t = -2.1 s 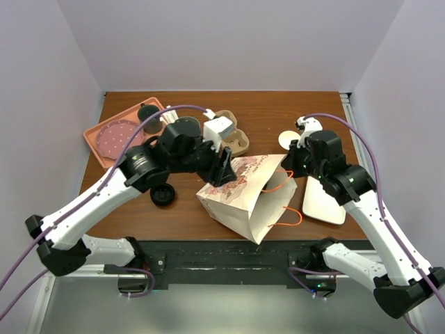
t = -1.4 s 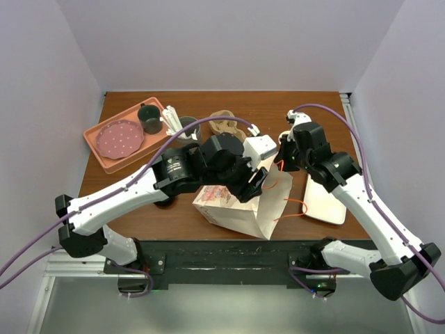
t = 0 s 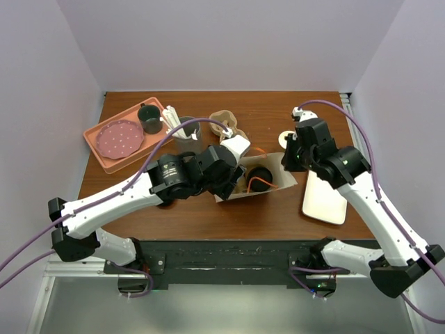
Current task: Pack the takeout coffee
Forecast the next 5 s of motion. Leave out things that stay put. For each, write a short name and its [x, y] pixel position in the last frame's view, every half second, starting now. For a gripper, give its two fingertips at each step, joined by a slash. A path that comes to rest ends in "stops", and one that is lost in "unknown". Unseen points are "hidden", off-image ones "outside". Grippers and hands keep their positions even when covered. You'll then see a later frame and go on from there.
paper bag with orange handles: [254, 177] [252, 177] [252, 179] [251, 181] [250, 184] [249, 179] [246, 179] [242, 186] [240, 184] [239, 181] [238, 179]
brown coffee cup with black lid: [259, 179] [259, 177] [255, 175] [257, 179] [261, 185] [260, 185] [259, 189] [258, 192] hidden hidden [253, 186]
robot's left gripper: [215, 173]/[231, 185] [209, 164]/[226, 174] [203, 171]/[220, 177] [217, 178]/[222, 180] [225, 181]/[225, 181] [217, 163]/[217, 163] [219, 162]/[219, 162] [218, 160]/[218, 160] [215, 156]/[215, 156] stops
robot's right gripper: [283, 161]/[283, 161] [282, 163]/[282, 163] [281, 159]/[281, 159] [282, 161]/[283, 161] [280, 161]/[293, 160] [280, 145]/[281, 145] [264, 156]/[264, 156] [253, 171]/[253, 171] [242, 184]/[242, 184] [242, 188]/[243, 185] [252, 181]/[252, 181]

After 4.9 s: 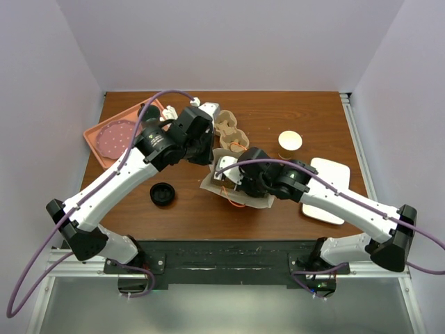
paper bag with orange handles: [238, 180] [240, 176] [242, 171] [239, 167] [236, 173] [235, 176] [237, 172] [241, 175] [245, 178] [244, 176] [240, 172]
robot's right gripper: [251, 183]/[251, 183] [250, 185]/[252, 176] [250, 184]/[252, 172] [249, 176]/[249, 176] [253, 167]/[253, 167] [252, 173]/[253, 172] [252, 181]/[253, 171] [247, 190]/[249, 177] [248, 187]/[251, 170] [252, 186]/[253, 167] [248, 177]/[250, 158]

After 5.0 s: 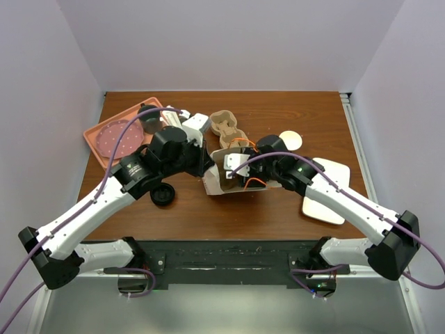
paper bag with orange handles: [240, 171] [243, 173] [245, 175] [246, 176] [246, 177] [247, 176] [246, 179] [247, 174] [243, 170] [231, 173] [221, 169]
brown coffee cup with black lid: hidden hidden hidden hidden hidden [257, 181] [255, 178] [253, 174] [245, 173] [233, 171] [218, 148]
brown pulp cup carrier: [241, 176] [241, 175] [243, 175] [243, 175] [243, 175] [243, 175] [242, 174] [243, 174] [241, 172] [231, 172] [223, 170]
robot's left gripper: [214, 162]/[214, 162] [215, 164]/[215, 164] [216, 163]/[216, 163] [216, 164]/[216, 164] [216, 164]/[216, 164] [216, 164]/[216, 164] [215, 165]/[215, 165] [214, 166]/[214, 166] [210, 154]/[210, 154] [202, 152]/[202, 152] [189, 152]/[189, 152]
robot's right gripper: [248, 176]/[249, 158] [248, 173]/[247, 157] [251, 180]/[247, 165] [250, 179]/[247, 171] [250, 176]/[249, 173] [252, 182]/[247, 168] [250, 181]/[246, 171] [249, 173]/[246, 167] [241, 172]/[239, 165] [237, 173]/[237, 165] [224, 147]/[227, 139]

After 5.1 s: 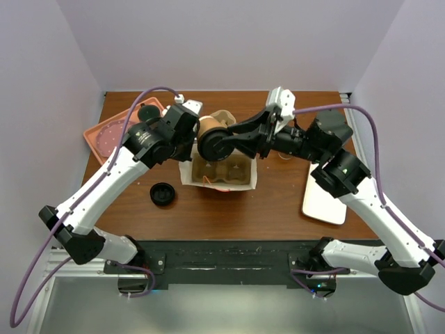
paper bag with orange handles: [218, 167] [214, 175] [211, 176] [210, 175] [212, 172] [214, 171] [216, 172] [218, 173] [220, 176] stops
brown coffee cup with black lid: [213, 139] [225, 89] [261, 130] [266, 184] [268, 196] stops
robot's left gripper: [185, 152]/[185, 152] [182, 154]/[182, 154] [178, 157]/[178, 157] [177, 158]/[177, 158] [180, 158]/[180, 158] [182, 158]/[182, 158] [184, 156]/[184, 156] [186, 157]/[186, 157] stops
robot's right gripper: [224, 137]/[227, 129] [235, 81]/[241, 77] [267, 117]/[274, 118] [272, 175]/[278, 176] [270, 187]/[280, 190] [275, 173]/[293, 176] [262, 191]/[284, 190] [263, 191]/[285, 190] [263, 188]/[281, 187] stops

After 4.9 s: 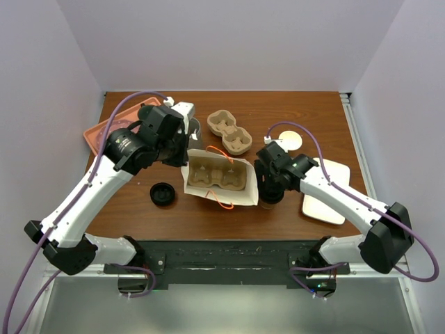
paper bag with orange handles: [220, 177] [222, 176] [222, 176] [222, 176] [224, 173] [227, 173] [228, 172] [231, 171] [236, 173] [240, 178] [240, 181]
brown coffee cup with black lid: [270, 194] [271, 195] [272, 195] [272, 195] [283, 165] [276, 146] [261, 169] [250, 166] [239, 175] hidden hidden
brown pulp cup carrier: [218, 174] [218, 175] [218, 175] [218, 175] [220, 175] [222, 175] [223, 175] [225, 175] [231, 178] [235, 178] [236, 174]
robot's left gripper: [187, 158]/[187, 158] [187, 160]/[187, 160] [187, 160]/[187, 160] [188, 160]/[188, 160] [189, 161]/[189, 161] [193, 159]/[193, 159] [194, 158]/[194, 158] [196, 160]/[196, 160] [206, 163]/[206, 163] [209, 165]/[209, 165] [208, 167]/[208, 167]
robot's right gripper: [260, 188]/[282, 186] [261, 187]/[283, 185] [262, 188]/[282, 186] [263, 188]/[282, 187] [274, 161]/[296, 157] [280, 144]/[300, 133] [270, 169]/[283, 152] [256, 169]/[269, 150] [242, 180]/[250, 156] [240, 184]/[243, 162] [247, 193]/[245, 173]

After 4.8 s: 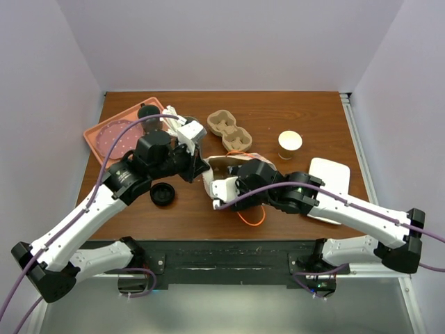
paper bag with orange handles: [240, 181] [239, 183] [240, 183] [242, 182] [242, 183] [237, 180] [238, 176] [237, 174] [236, 172] [239, 169] [244, 181]
brown pulp cup carrier: [236, 174] [236, 174] [236, 174] [237, 177] [238, 178] [234, 173] [234, 170] hidden hidden hidden [241, 186]
robot's left gripper: [209, 166]/[209, 166] [210, 168]/[210, 168] [211, 170]/[211, 170] [211, 171]/[211, 171] [211, 176]/[211, 176] [209, 167]/[209, 167] [211, 164]/[211, 164] [211, 164]/[211, 164] [210, 164]/[210, 164] [212, 165]/[212, 165] [215, 175]/[215, 175]
robot's right gripper: [243, 191]/[242, 170] [244, 192]/[241, 173] [243, 187]/[240, 168] [251, 186]/[249, 166] [248, 189]/[246, 170] [244, 191]/[243, 171] [244, 184]/[245, 165] [238, 186]/[239, 167] [233, 180]/[234, 161] [236, 177]/[238, 158] [245, 185]/[247, 166]

